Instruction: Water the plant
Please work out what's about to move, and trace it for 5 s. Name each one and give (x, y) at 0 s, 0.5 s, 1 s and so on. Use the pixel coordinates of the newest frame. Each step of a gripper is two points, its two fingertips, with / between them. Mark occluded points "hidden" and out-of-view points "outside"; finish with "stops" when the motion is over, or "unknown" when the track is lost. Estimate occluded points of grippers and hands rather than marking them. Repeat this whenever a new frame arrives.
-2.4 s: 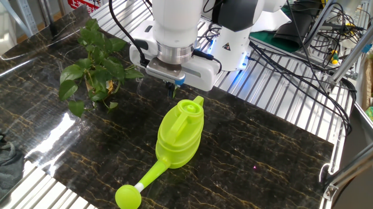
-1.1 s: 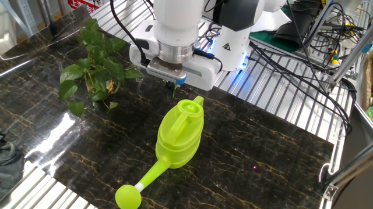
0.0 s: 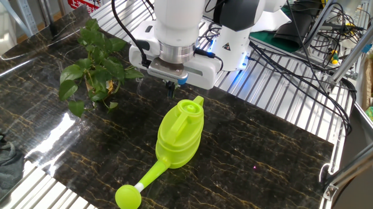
gripper: (170, 96)/(170, 96) (170, 96)/(170, 96) (170, 97)/(170, 97) (171, 97)/(171, 97) (172, 99)/(172, 99) (176, 105)/(176, 105) (174, 115)/(174, 115) (175, 120)/(175, 120) (179, 122)/(179, 122) (188, 123)/(188, 123) (187, 123)/(187, 123)

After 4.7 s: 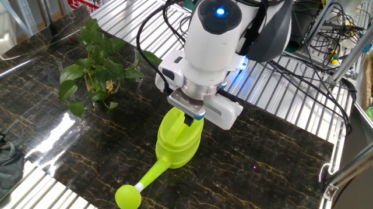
gripper: (188, 123)/(188, 123) (187, 123)/(187, 123) (184, 120)/(184, 120) (184, 120)/(184, 120) (184, 120)/(184, 120) (184, 120)/(184, 120) (184, 120)/(184, 120) (184, 120)/(184, 120) (181, 118)/(187, 123) (173, 121)/(198, 135) (172, 122)/(197, 136)

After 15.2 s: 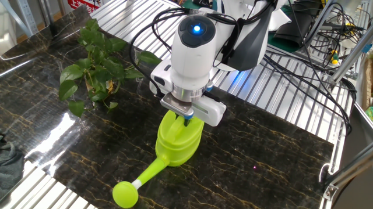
green watering can: (173, 142) (173, 136) (174, 131) (180, 121) (185, 117) (193, 115) (197, 113) (200, 115) (201, 116) (200, 117) (200, 118)
gripper: (180, 121)/(185, 124) (181, 116)/(186, 119) (183, 111)/(187, 115) (186, 104)/(190, 108) (190, 101)/(193, 105) (197, 100)/(199, 105) (204, 100)/(205, 105) (207, 100)/(208, 105) (208, 99)/(208, 104) (208, 100)/(207, 104) (207, 101)/(205, 105)

